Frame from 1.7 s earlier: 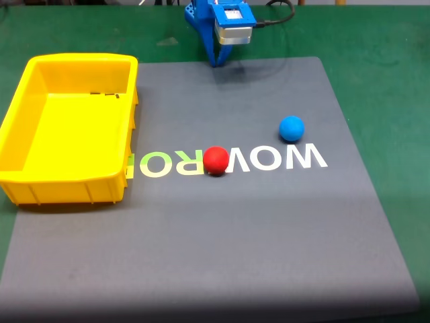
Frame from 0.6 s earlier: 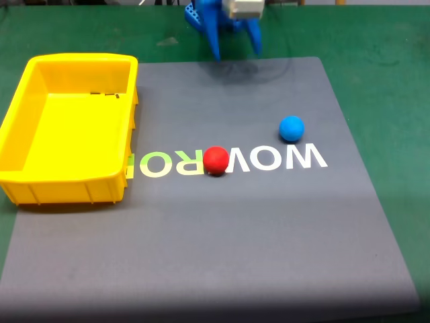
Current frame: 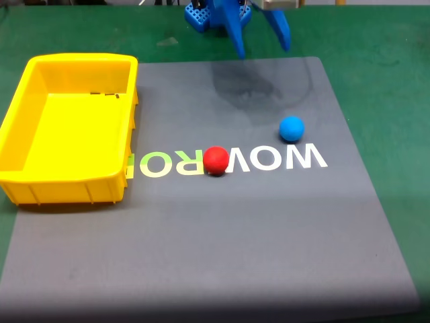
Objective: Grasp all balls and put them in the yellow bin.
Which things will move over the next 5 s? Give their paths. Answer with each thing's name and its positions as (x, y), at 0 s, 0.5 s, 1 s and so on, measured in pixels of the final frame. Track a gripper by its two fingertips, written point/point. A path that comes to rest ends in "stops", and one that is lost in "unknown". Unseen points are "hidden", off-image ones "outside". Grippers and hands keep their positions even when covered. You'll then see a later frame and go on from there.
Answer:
blue ball: (292, 129) (292, 129) (292, 129) (292, 129) (288, 130) (285, 131) (265, 113) (182, 76) (82, 52) (66, 81) (92, 145)
blue robot gripper: (243, 59)/(287, 50) (250, 86)/(293, 76) (258, 114)/(299, 102) (266, 138)/(305, 124) (272, 143)/(300, 134) (276, 144)/(295, 139) (254, 126)/(278, 123) (168, 87)/(196, 91) (66, 60)/(91, 72) (36, 51)/(76, 68) (63, 63)/(131, 82)

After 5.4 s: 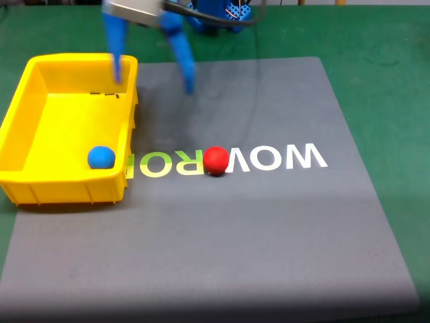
blue ball: (101, 159) (105, 155) (108, 152) stops
red ball: (216, 160) (216, 160) (216, 160) (214, 160) (208, 159) (208, 160) (184, 140) (122, 88) (33, 46) (57, 108) (81, 170)
blue robot gripper: (118, 83)/(189, 94) (146, 116)/(209, 120) (173, 148)/(229, 146) (191, 168)/(235, 162) (196, 168)/(221, 162) (197, 167)/(222, 162) (172, 146)/(199, 145) (107, 93)/(139, 103) (21, 50)/(46, 63) (21, 50)/(69, 68) (22, 51)/(92, 74)

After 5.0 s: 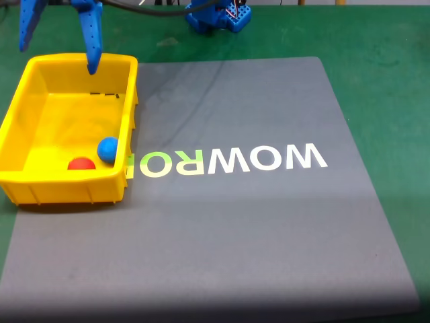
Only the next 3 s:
red ball: (81, 170) (92, 177) stops
blue robot gripper: (22, 51)/(92, 74) outside (202, 61)/(209, 59) (205, 63)/(212, 62) (210, 66)/(215, 65) stops

